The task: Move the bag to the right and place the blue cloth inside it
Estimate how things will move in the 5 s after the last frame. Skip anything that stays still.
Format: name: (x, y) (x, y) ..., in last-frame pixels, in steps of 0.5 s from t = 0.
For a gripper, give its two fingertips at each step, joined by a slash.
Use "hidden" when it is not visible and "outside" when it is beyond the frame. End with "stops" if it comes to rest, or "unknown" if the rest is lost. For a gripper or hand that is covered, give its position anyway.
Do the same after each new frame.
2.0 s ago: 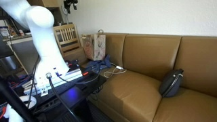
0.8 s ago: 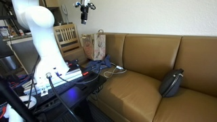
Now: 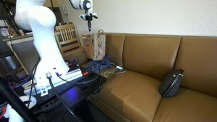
brown paper bag: (95, 46) (95, 46) (95, 46) (95, 46) (95, 46) (95, 46) (94, 47) (95, 45) (97, 35) (104, 29) (113, 38)
gripper: (90, 31)/(89, 29) (94, 29)/(94, 27) (94, 30)/(94, 27) (93, 35)/(93, 33) (95, 38)/(95, 36) (95, 39)/(96, 38) (95, 39)/(95, 39) (95, 37)/(95, 37) (98, 24)/(98, 24) (103, 17)/(103, 17) (109, 20)/(109, 20)

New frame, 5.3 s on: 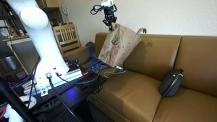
brown paper bag: (119, 45) (121, 51) (124, 56) (126, 60) (129, 64) stops
gripper: (112, 30)/(112, 30) (113, 36)/(113, 36) (121, 45)/(121, 45) (127, 49)/(127, 49) (123, 54)/(124, 53) (119, 46)/(125, 44) (109, 28)/(117, 23) (97, 22)/(104, 17) (96, 29)/(102, 25) (95, 39)/(99, 37) (94, 40)/(98, 38)

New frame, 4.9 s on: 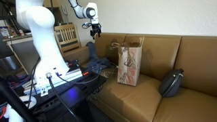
blue denim cloth: (97, 61) (97, 61) (97, 61) (97, 61) (97, 61) (97, 61) (97, 61) (97, 61) (97, 61) (98, 58) (99, 52)
gripper: (94, 39)/(99, 37) (92, 46)/(97, 45) (91, 47)/(96, 46) (92, 53)/(98, 53) (93, 59)/(99, 59) (94, 60)/(100, 62) (94, 61)/(100, 63) (95, 62)/(99, 64) (97, 63)/(98, 64) (98, 60)/(99, 60) (100, 47)/(101, 47)

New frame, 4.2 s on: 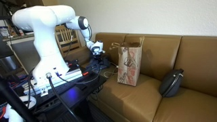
blue denim cloth: (97, 61) (99, 55) (100, 49) (102, 43) (109, 30) (112, 29) (128, 21) (135, 17) (126, 18) (127, 22) (126, 32)
gripper: (97, 63)/(98, 63) (99, 55)/(100, 56) (100, 42)/(101, 42) (104, 30)/(105, 29) (109, 13)/(110, 12) (111, 13)/(112, 13) (129, 1)/(130, 0) outside outside outside (129, 7)/(129, 9)

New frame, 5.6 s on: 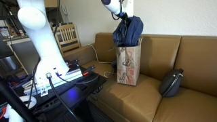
blue denim cloth: (126, 38) (126, 49) (126, 54) stops
gripper: (130, 21)/(130, 22) (130, 39)/(130, 40) (129, 52)/(129, 54) (129, 53)/(129, 56) (129, 36)/(133, 38) (122, 12)/(127, 13) (107, 14)/(112, 17) (109, 22)/(113, 26) (110, 28)/(115, 30) (108, 32)/(114, 33) (108, 37)/(112, 40)

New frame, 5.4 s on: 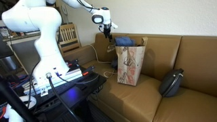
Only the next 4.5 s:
gripper: (106, 38)/(110, 42) (107, 50)/(109, 54) (107, 52)/(109, 56) (109, 48)/(110, 53) (106, 40)/(108, 44) (103, 44)/(105, 48) (101, 53)/(105, 56) (108, 55)/(113, 56) (105, 57)/(111, 56) (105, 55)/(112, 53)

